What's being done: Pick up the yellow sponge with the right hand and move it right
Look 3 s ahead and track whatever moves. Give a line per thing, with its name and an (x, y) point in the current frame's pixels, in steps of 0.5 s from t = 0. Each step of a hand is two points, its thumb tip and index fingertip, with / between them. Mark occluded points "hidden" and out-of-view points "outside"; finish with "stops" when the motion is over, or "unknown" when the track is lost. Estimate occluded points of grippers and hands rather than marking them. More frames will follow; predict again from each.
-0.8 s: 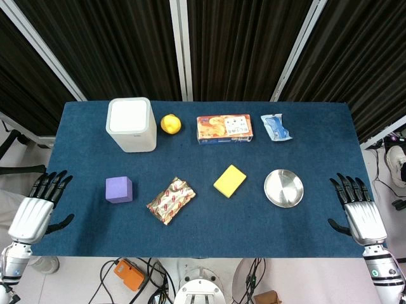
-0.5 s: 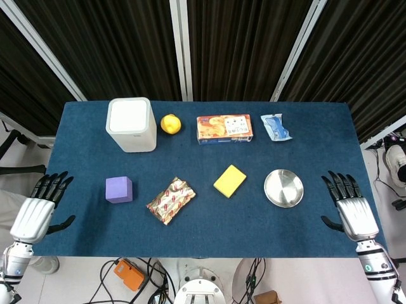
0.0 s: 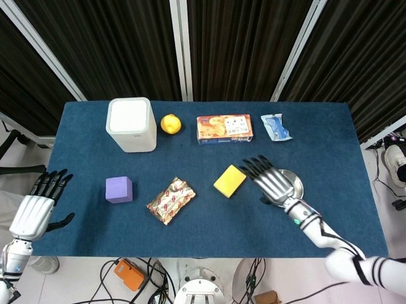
yellow sponge: (230, 181) (230, 181) (239, 182) (284, 214) (291, 224) (286, 220) (286, 220)
right robot hand: (261, 199)/(240, 167) (238, 194)/(218, 168) (238, 189)/(225, 168) (281, 223)/(267, 203) (292, 237)/(276, 212) (297, 234)/(275, 204) (322, 230)/(311, 193)

